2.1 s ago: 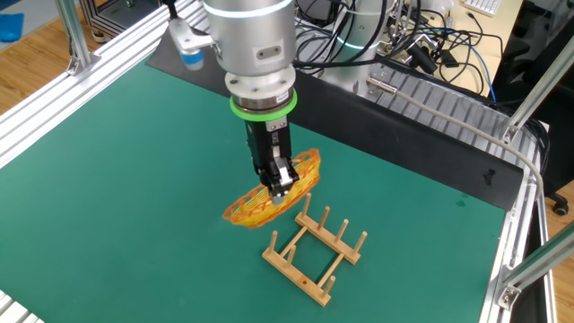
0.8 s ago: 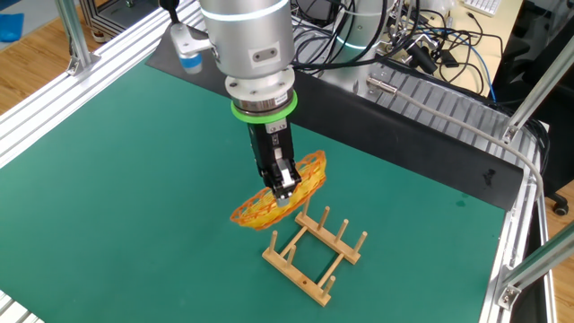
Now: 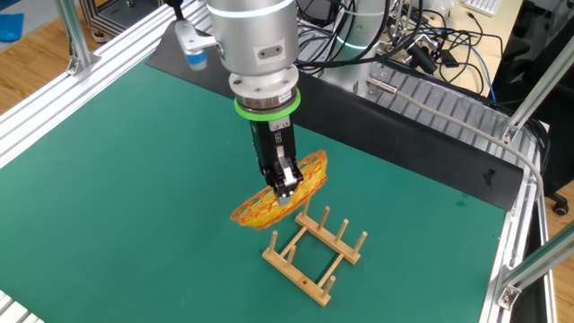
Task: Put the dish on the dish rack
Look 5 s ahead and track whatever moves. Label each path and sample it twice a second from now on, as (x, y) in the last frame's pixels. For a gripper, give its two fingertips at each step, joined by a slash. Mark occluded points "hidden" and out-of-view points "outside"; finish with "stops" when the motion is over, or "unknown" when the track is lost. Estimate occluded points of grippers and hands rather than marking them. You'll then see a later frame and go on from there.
orange and yellow woven dish: (282, 193) (286, 191) (301, 186) (295, 186) (290, 186) (288, 184) (282, 178) (282, 180) (301, 188) (310, 194) (315, 200)
gripper: (285, 202)/(284, 201) (293, 198)/(293, 197) (303, 191)/(302, 190) (294, 192)/(294, 191) (294, 193)/(293, 192) (294, 192)/(293, 191) (293, 193)/(292, 191) (298, 193)/(297, 192) (327, 197)/(325, 196) (342, 202)/(341, 201) (339, 206)/(338, 205)

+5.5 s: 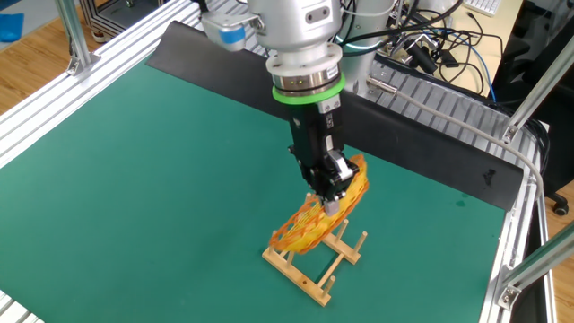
orange and yellow woven dish: (320, 206) (315, 213) (322, 220) (327, 225) (325, 229) (323, 233) (332, 233) (338, 234) (332, 240) (324, 243) (320, 244)
gripper: (334, 211)/(333, 210) (328, 223)/(327, 222) (332, 223)/(331, 222) (341, 226)/(340, 226) (339, 236)/(338, 235) (338, 240)/(337, 239) (347, 239)/(346, 238) (354, 240)/(352, 239) (345, 245)/(344, 244) (339, 250)/(338, 249) (335, 250)/(334, 250)

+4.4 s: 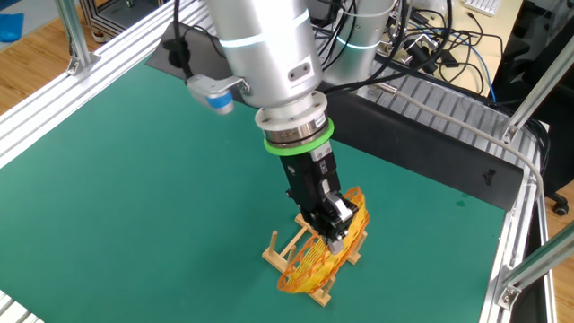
orange and yellow woven dish: (324, 243) (321, 244) (320, 242) (321, 242) (321, 240) (322, 237) (323, 232) (324, 234) (323, 240) (318, 244) (314, 244)
gripper: (339, 250)/(338, 249) (336, 250)/(335, 249) (335, 249)/(334, 248) (334, 250)/(333, 249) (336, 248)/(335, 247) (336, 248)/(335, 247) (335, 249)/(334, 248) (336, 250)/(335, 249) (337, 255)/(336, 254) (334, 254)/(333, 253) (325, 256)/(324, 256)

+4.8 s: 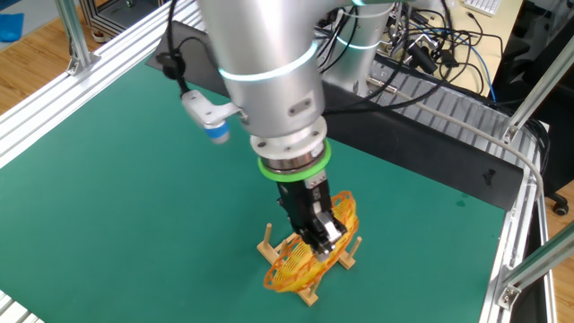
gripper: (324, 257)/(323, 256) (331, 252)/(330, 251) (327, 252)/(326, 251) (325, 249)/(324, 248) (327, 244)/(326, 243) (322, 246)/(321, 246) (325, 247)/(320, 243) (328, 241)/(313, 229) (330, 241)/(298, 215) (305, 232)/(270, 205) (267, 218)/(242, 202)

